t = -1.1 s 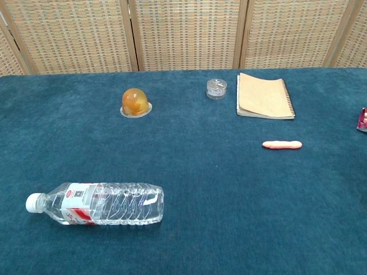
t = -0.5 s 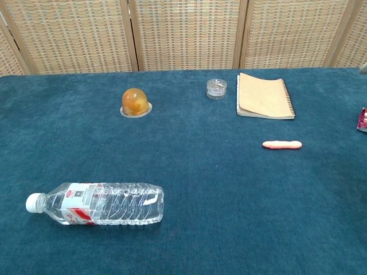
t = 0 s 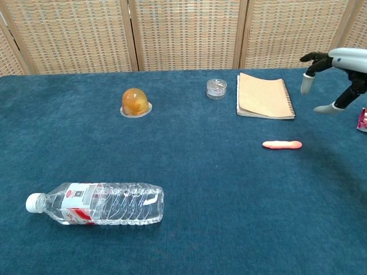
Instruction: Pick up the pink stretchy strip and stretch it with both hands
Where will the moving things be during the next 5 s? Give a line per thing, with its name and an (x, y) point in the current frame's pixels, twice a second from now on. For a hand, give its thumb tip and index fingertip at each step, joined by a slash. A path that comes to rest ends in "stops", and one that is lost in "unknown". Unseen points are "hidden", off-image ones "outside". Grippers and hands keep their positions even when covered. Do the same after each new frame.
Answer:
pink stretchy strip: (282, 145) (282, 145) (280, 145) (279, 145) (276, 144) (273, 146) (268, 142) (244, 120) (215, 104) (183, 105) (170, 108)
left robot hand: outside outside outside outside outside outside outside (0, 106)/(17, 55) (71, 110)/(88, 65) (116, 103)/(127, 73) (152, 105)/(157, 88)
right robot hand: (315, 109)/(304, 93) (304, 140)/(298, 133) (300, 147)/(294, 140) (296, 148)/(291, 142) (291, 148)/(287, 142) (287, 148)/(284, 143) (282, 144)/(280, 139) (259, 123)/(258, 118) (230, 107)/(230, 102) (199, 107)/(199, 103) (185, 110)/(186, 105)

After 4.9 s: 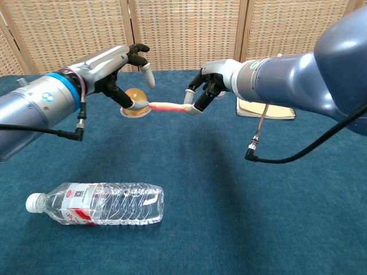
pink stretchy strip: (170, 107) (168, 112) (169, 110) (167, 112) (168, 113) (169, 113) (168, 112) (168, 111) (168, 108) (167, 95) (163, 83)
left robot hand: (148, 104)/(153, 87) (164, 109)/(168, 95) (160, 114)/(163, 100) (160, 118)/(162, 106) (163, 120)/(163, 108) (163, 118)/(165, 108) (163, 115)/(165, 108) (164, 114)/(165, 107) (162, 109)/(162, 103) (146, 93)/(146, 88) (112, 74)/(112, 68)
right robot hand: (186, 109)/(187, 105) (183, 111)/(184, 106) (184, 111)/(185, 106) (182, 111)/(184, 107) (183, 112)/(184, 108) (184, 113)/(185, 109) (183, 115)/(185, 110) (184, 116)/(185, 112) (186, 113)/(187, 110) (202, 103)/(202, 100) (233, 99)/(232, 96)

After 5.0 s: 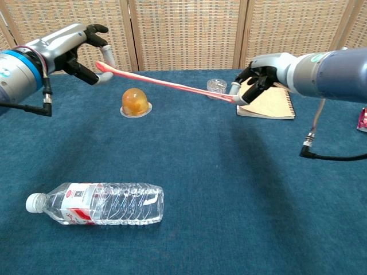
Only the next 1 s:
pink stretchy strip: (163, 83) (149, 70) (67, 70)
left robot hand: (112, 74)/(112, 68) (64, 54)/(67, 48) (17, 45)/(18, 39)
right robot hand: (233, 99)/(232, 96) (263, 96)/(261, 93) (302, 88)/(296, 85)

